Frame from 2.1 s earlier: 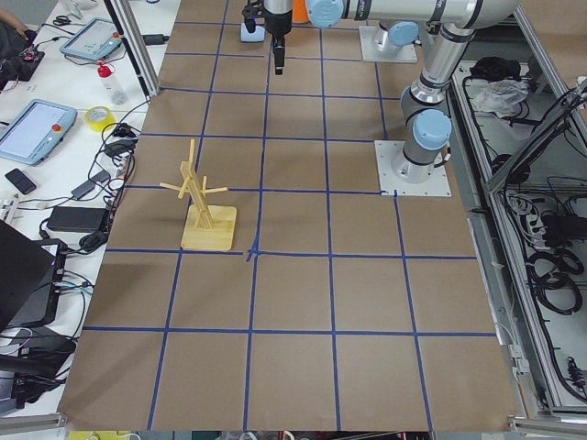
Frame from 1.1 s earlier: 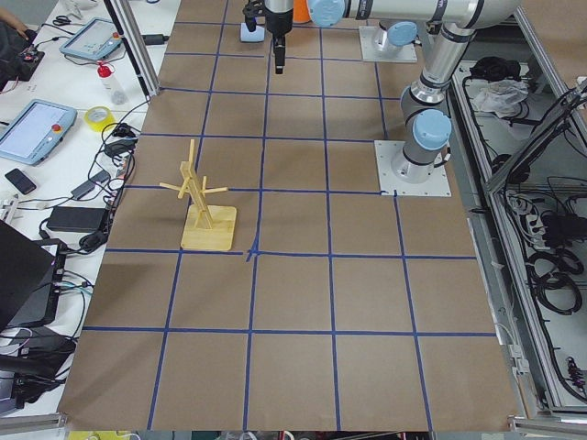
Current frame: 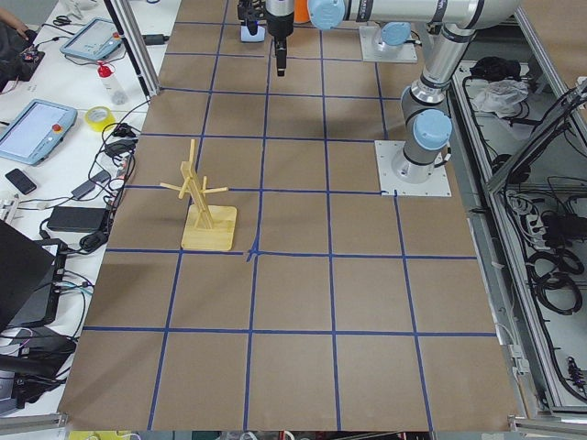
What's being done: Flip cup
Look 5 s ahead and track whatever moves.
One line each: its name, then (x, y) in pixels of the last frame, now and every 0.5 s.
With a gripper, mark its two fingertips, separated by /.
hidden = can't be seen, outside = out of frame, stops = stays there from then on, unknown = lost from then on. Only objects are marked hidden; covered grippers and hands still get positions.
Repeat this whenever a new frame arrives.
light blue cup: (252, 33) (252, 33) (252, 33) (252, 33) (252, 33) (252, 35) (254, 53) (258, 77) (261, 89) (263, 96) (263, 98)
robot's left gripper: (281, 78)/(279, 59) (281, 78)/(279, 60) (281, 79)/(279, 60) (281, 79)/(279, 60) (281, 78)/(280, 60) (281, 78)/(279, 60) (279, 82)/(277, 65) (276, 90)/(273, 72) stops
robot's right gripper: (244, 29)/(248, 17) (247, 39)/(251, 27) (248, 44)/(249, 31) (248, 44)/(249, 34) (248, 43)/(249, 37) (249, 43)/(249, 39) (253, 68)/(250, 64) (262, 87)/(257, 84) (267, 102)/(261, 101) stops

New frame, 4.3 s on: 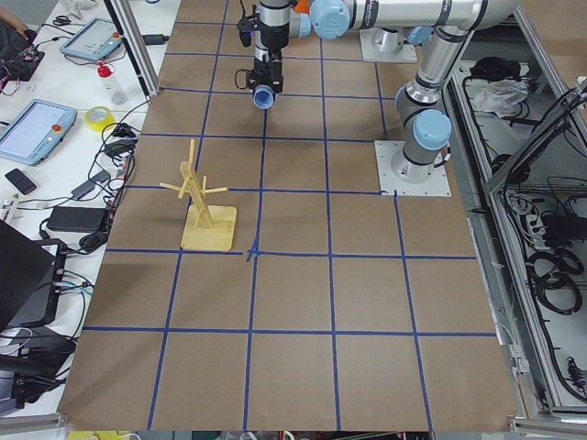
robot's left gripper: (276, 91)/(274, 73) (276, 92)/(274, 74) (277, 92)/(274, 74) (278, 93)/(275, 75) (280, 94)/(277, 76) (279, 98)/(276, 80) (274, 99)/(271, 80) (262, 102)/(260, 81) (260, 101)/(257, 79) (262, 100)/(259, 79) (263, 108)/(260, 87)
robot's right gripper: (267, 104)/(261, 103) (268, 106)/(262, 105) (267, 106)/(261, 105) (272, 106)/(257, 104) (273, 103)/(254, 100) (268, 83)/(250, 79) (272, 36)/(254, 31) (281, 8)/(268, 1) outside outside outside

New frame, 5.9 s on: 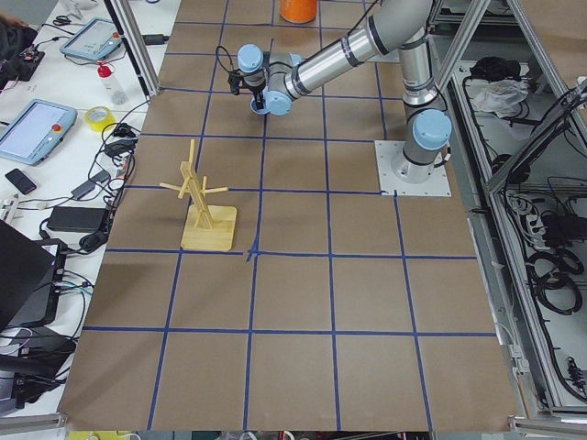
light blue cup: (260, 100) (256, 96) (252, 91) (243, 89) (224, 95) (211, 122) (212, 133) (213, 143) (215, 147) stops
robot's left gripper: (259, 106)/(257, 86) (259, 100)/(258, 91) (249, 85)/(248, 84) (242, 84)/(242, 83) (223, 83)/(223, 82) (210, 112)/(211, 111) (208, 131)/(208, 130) (211, 137)/(212, 136) (214, 139)/(215, 134) (222, 128)/(226, 110) (248, 97)/(250, 79)

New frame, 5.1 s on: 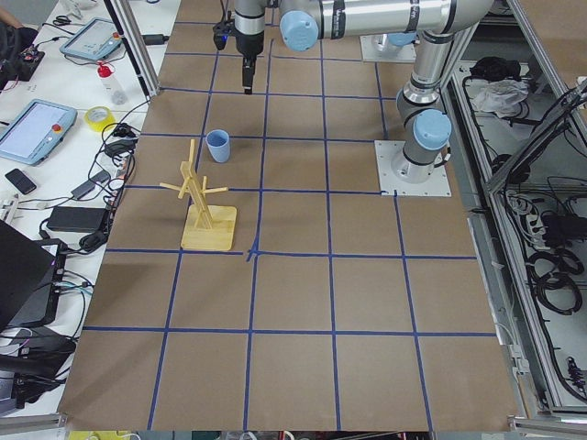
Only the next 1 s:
robot's left gripper: (253, 92)/(254, 74) (272, 75)/(271, 55) (278, 72)/(278, 54)

